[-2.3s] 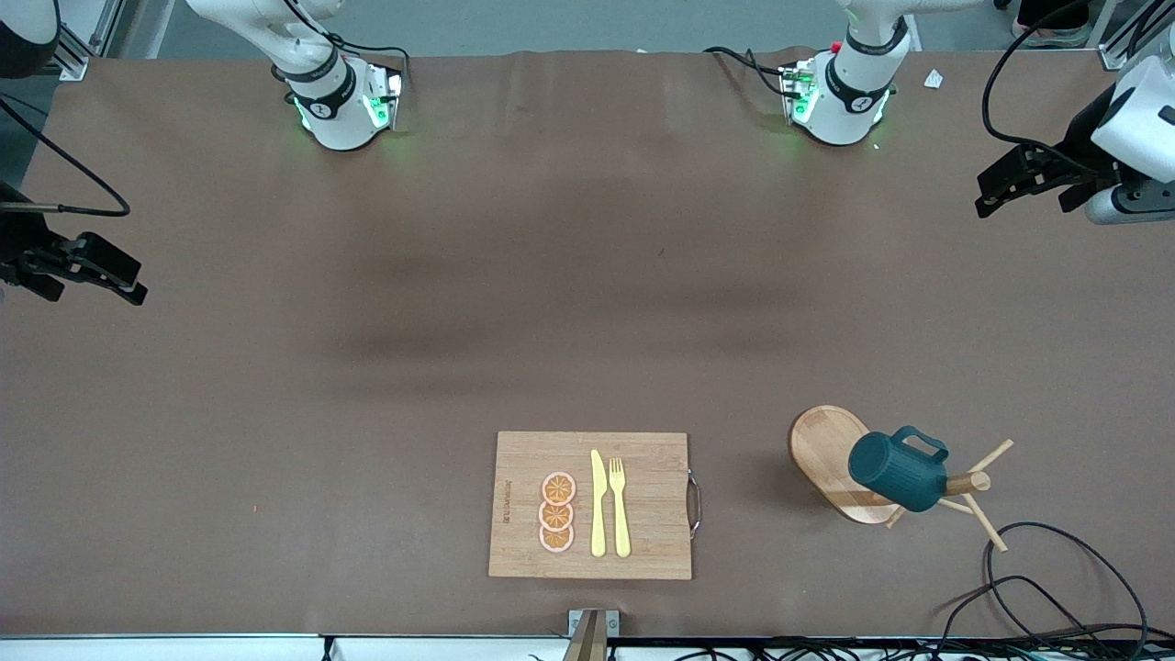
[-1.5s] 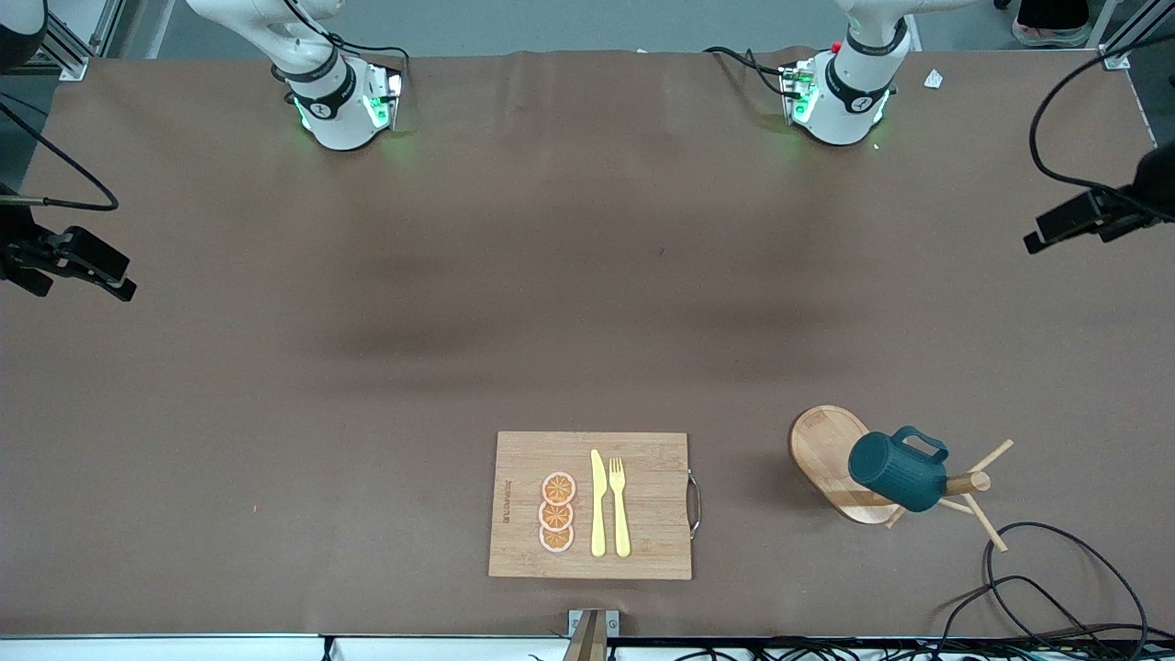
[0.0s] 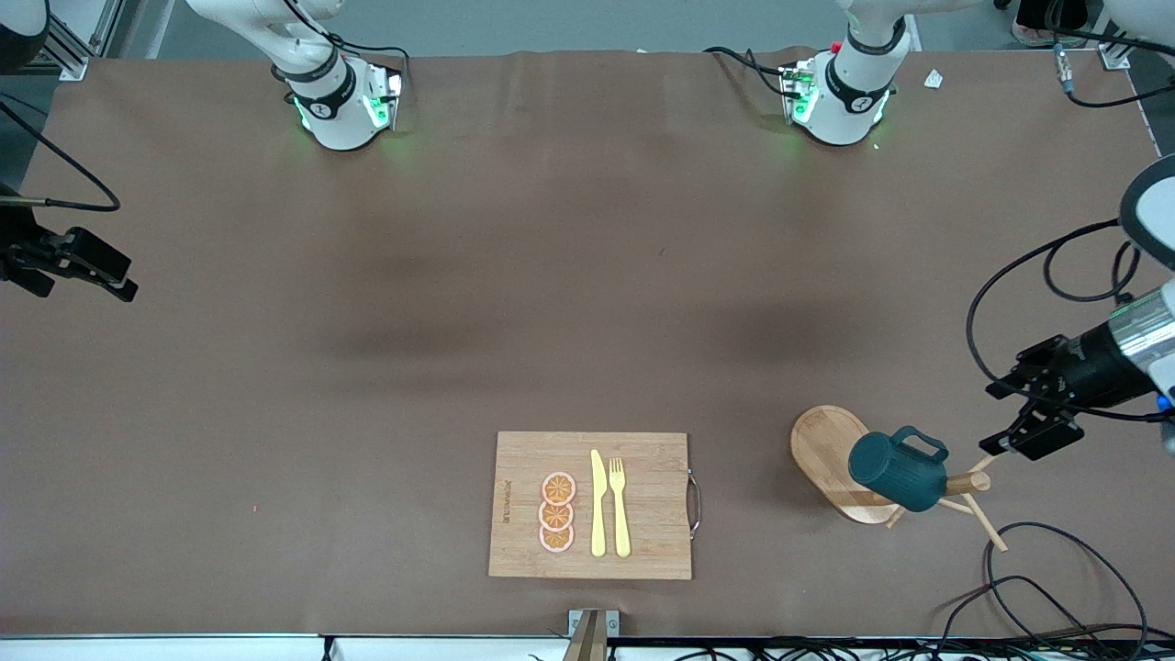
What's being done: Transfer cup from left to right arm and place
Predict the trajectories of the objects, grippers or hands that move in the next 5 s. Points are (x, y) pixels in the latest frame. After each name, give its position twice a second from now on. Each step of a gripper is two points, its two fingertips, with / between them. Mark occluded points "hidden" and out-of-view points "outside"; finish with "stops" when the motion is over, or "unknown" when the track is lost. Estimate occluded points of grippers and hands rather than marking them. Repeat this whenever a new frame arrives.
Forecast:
dark teal cup: (898, 468) (898, 468) (898, 468) (898, 468) (898, 468) (898, 468) (885, 462) (872, 455) (826, 440) (714, 409) (625, 390)
robot's left gripper: (985, 451)/(989, 398) (952, 463)/(948, 409) (945, 469)/(935, 415) (932, 479)/(919, 425) (920, 488)/(905, 434) (909, 494)/(896, 442) (903, 495)/(892, 448) (903, 492)/(892, 444) (835, 465)/(833, 417) (716, 428)/(732, 386) (594, 399)/(630, 373)

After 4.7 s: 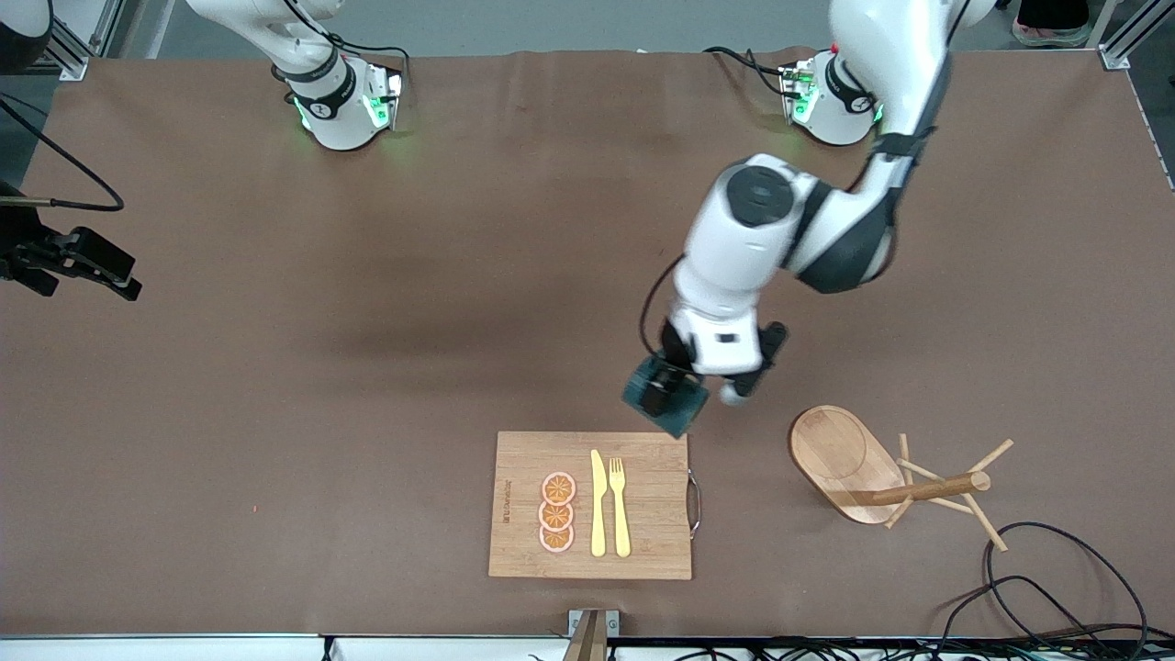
dark teal cup: (665, 395) (594, 386) (536, 356) (516, 356) (508, 349) (506, 342) stops
robot's left gripper: (651, 411)/(677, 376) (564, 386)/(605, 367) (509, 350)/(554, 346) (491, 349)/(534, 352) (487, 344)/(529, 349) (488, 337)/(529, 343) (477, 302)/(524, 306) (483, 266)/(531, 262) (519, 223)/(563, 204) (567, 198)/(608, 163) (640, 232)/(679, 183)
robot's right gripper: (57, 290)/(135, 293) (61, 290)/(138, 293) (65, 291)/(141, 294) (65, 291)/(142, 294) (66, 291)/(142, 294) (64, 292)/(141, 296) (66, 292)/(143, 295) (74, 292)/(149, 295) (121, 295)/(194, 296) (204, 305)/(270, 312) (349, 321)/(408, 334)

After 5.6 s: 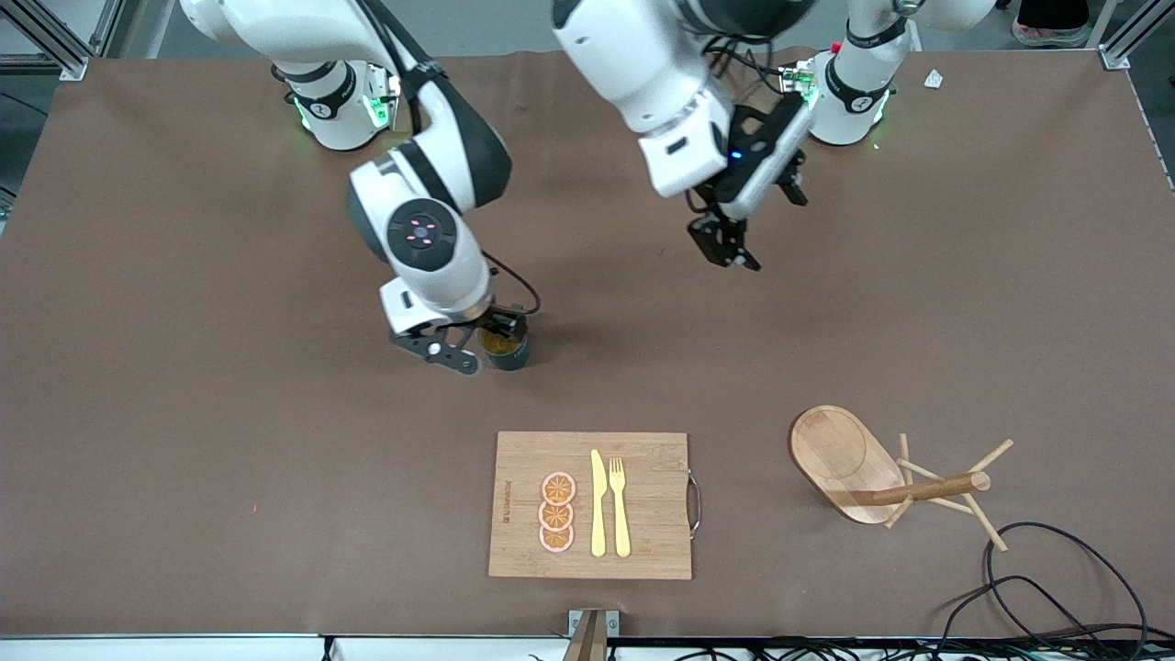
dark teal cup: (505, 340) hidden hidden hidden hidden (322, 407) (257, 405) stops
robot's left gripper: (759, 269)/(803, 210) (836, 323)/(887, 268) (900, 326)/(961, 280) (967, 328)/(1038, 301) (1008, 293)/(1084, 274) (1016, 235)/(1099, 228) (993, 190)/(1075, 187) (981, 178)/(1063, 176) (981, 194)/(1063, 193) stops
robot's right gripper: (457, 311)/(508, 331) (501, 323)/(545, 345) (513, 333)/(535, 344) (519, 343)/(520, 344) (447, 379)/(449, 379) (321, 410)/(323, 410) (258, 404)/(260, 404) (260, 400)/(264, 400) (247, 399)/(273, 401) (174, 404)/(235, 407) (107, 329)/(181, 330)

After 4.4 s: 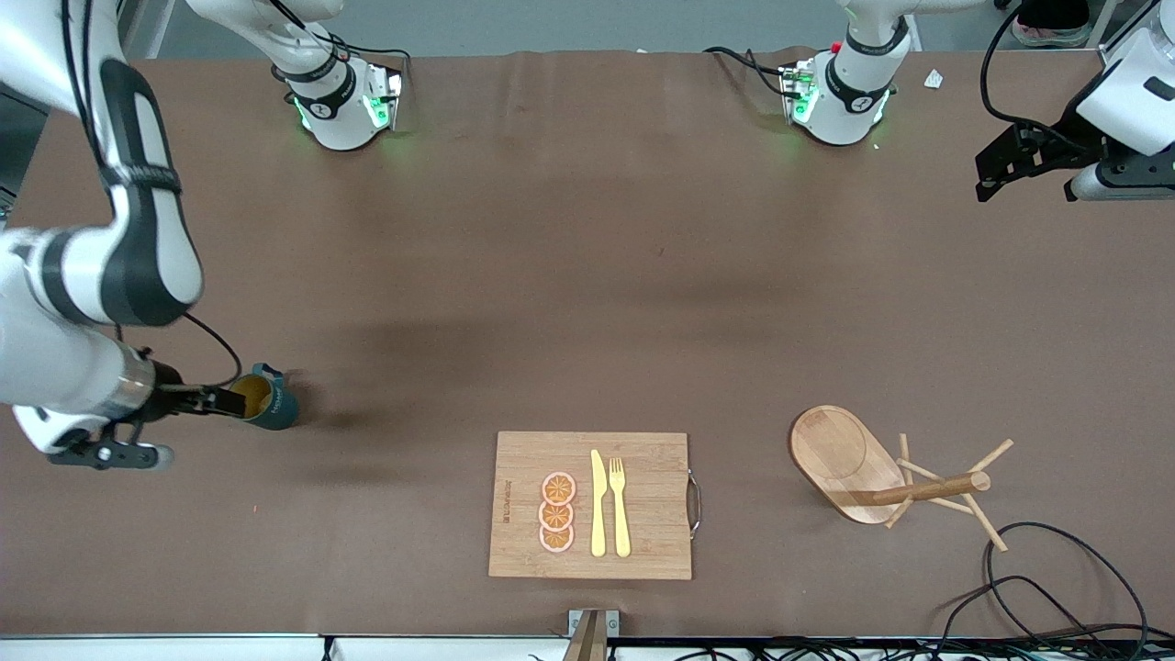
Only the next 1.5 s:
robot's right gripper: (183, 408)/(242, 411) (113, 336)/(186, 337) (78, 291)/(156, 292) (62, 270)/(142, 272)

